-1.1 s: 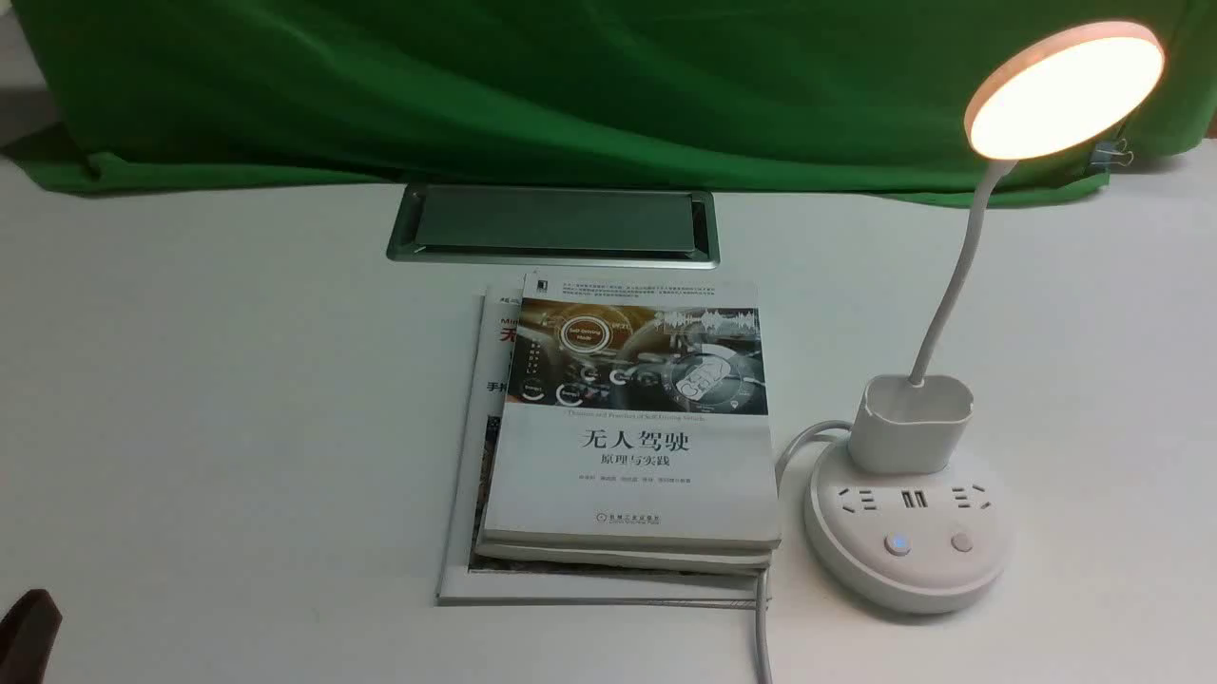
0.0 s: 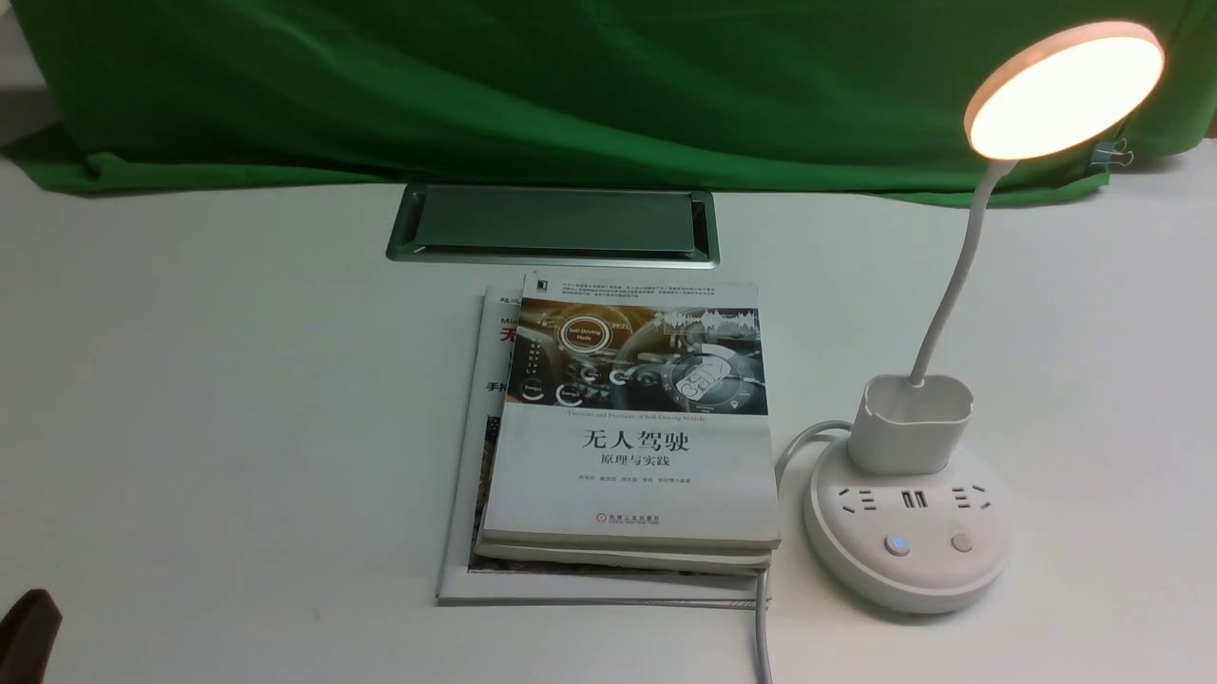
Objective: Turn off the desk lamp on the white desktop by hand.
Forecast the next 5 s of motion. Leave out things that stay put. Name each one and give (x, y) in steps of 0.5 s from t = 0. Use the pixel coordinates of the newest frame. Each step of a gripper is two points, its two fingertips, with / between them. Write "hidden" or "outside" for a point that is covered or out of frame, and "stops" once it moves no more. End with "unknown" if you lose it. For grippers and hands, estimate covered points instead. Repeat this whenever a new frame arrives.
robot's right gripper: outside outside outside (1211, 617)/outside (1061, 639)/(1066, 638) (997, 553)/(1002, 552) (974, 533)/(979, 532) (958, 547)/(963, 546) (976, 500)/(981, 499) (951, 541)/(956, 539) (974, 494)/(980, 493)

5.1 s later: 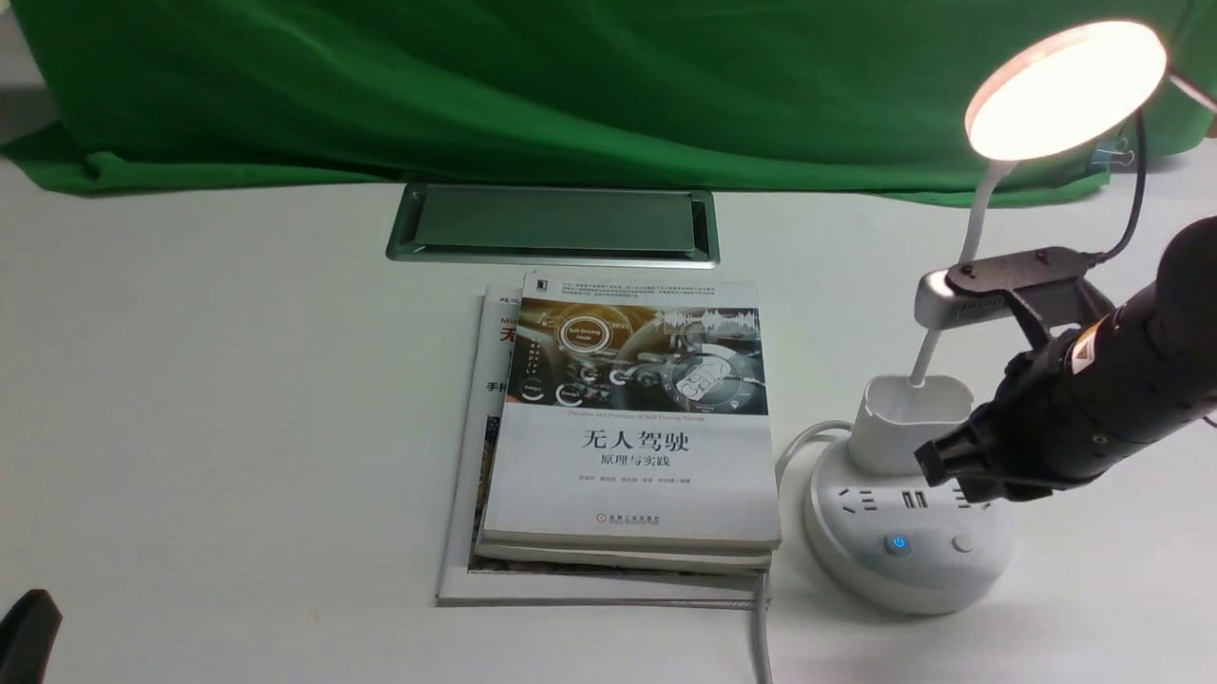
robot's right gripper: (970, 492)/(976, 490) (953, 543)/(959, 542) (1012, 514)/(1020, 512) (1171, 563)/(1182, 560) outside outside stops

